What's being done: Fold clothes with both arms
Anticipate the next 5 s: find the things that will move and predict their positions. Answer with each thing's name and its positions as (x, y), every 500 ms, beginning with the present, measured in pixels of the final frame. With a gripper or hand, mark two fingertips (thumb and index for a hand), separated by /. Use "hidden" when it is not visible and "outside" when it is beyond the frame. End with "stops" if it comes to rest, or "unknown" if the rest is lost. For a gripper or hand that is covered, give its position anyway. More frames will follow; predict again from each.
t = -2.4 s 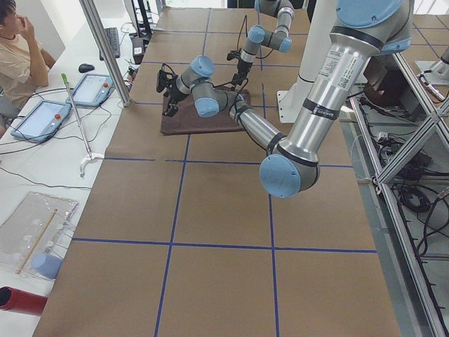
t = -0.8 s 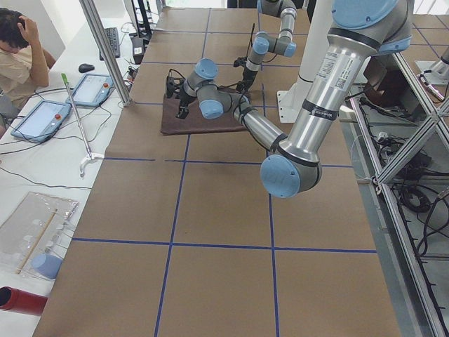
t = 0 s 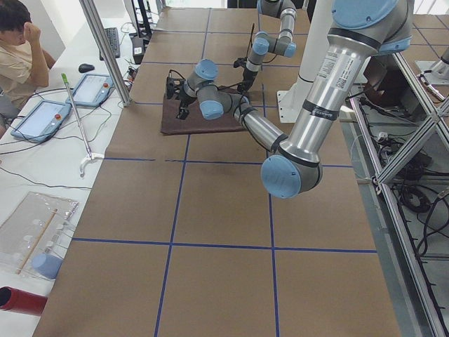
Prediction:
dark brown shirt: (207, 112) (207, 112) (207, 112) (209, 111) (211, 110) (213, 109) (214, 108) (215, 107) (214, 106) (212, 105) (209, 106)
person's hand: (24, 30)/(25, 24) (14, 26)/(19, 18) (13, 26)/(18, 17) stops
robot's left gripper: (177, 117)/(177, 100) (177, 118)/(177, 101) (185, 118)/(184, 101) (225, 118)/(220, 102) (252, 125)/(245, 111) (261, 130)/(254, 117) (260, 128)/(256, 122) (260, 119)/(260, 119) (261, 109)/(261, 109) (235, 99)/(235, 99) (219, 102)/(219, 102)
robot's right gripper: (239, 96)/(244, 93) (240, 95)/(243, 94) (241, 93)/(241, 92) (245, 91)/(245, 91) (247, 89)/(247, 89) (247, 89)/(248, 89) (247, 90)/(248, 89) (251, 87)/(251, 87) (255, 77)/(256, 77) (234, 69)/(235, 69) (218, 73)/(218, 73)

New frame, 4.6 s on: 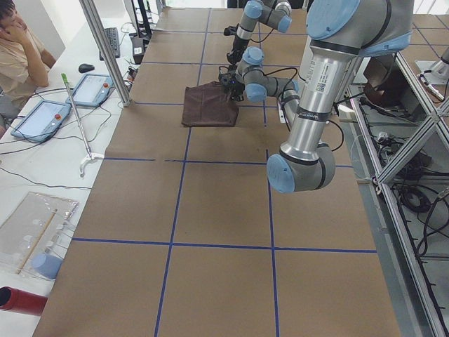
dark brown shirt: (211, 105) (209, 106) (205, 106) (201, 105) stops
person's hand: (12, 26)/(15, 17) (11, 26)/(14, 16) (11, 25)/(13, 16) (11, 25)/(13, 16) (10, 25)/(13, 15) (10, 25)/(13, 16) (10, 26)/(13, 16) (10, 27)/(12, 18) (10, 28)/(8, 24) (14, 28)/(13, 24) (21, 27)/(24, 20)
robot's left gripper: (230, 99)/(230, 99) (216, 103)/(216, 102) (194, 107)/(194, 107) (164, 119)/(164, 110) (167, 121)/(168, 106) (175, 132)/(180, 116) (164, 167)/(176, 150) (176, 209)/(186, 187) (199, 239)/(205, 215) (201, 237)/(208, 214) (206, 230)/(211, 207)
robot's right gripper: (229, 70)/(230, 69) (215, 74)/(216, 74) (204, 80)/(204, 80) (176, 80)/(182, 77) (175, 71)/(185, 66) (186, 57)/(193, 52) (197, 28)/(200, 23) (209, 11)/(209, 6) (220, 17)/(219, 11) stops

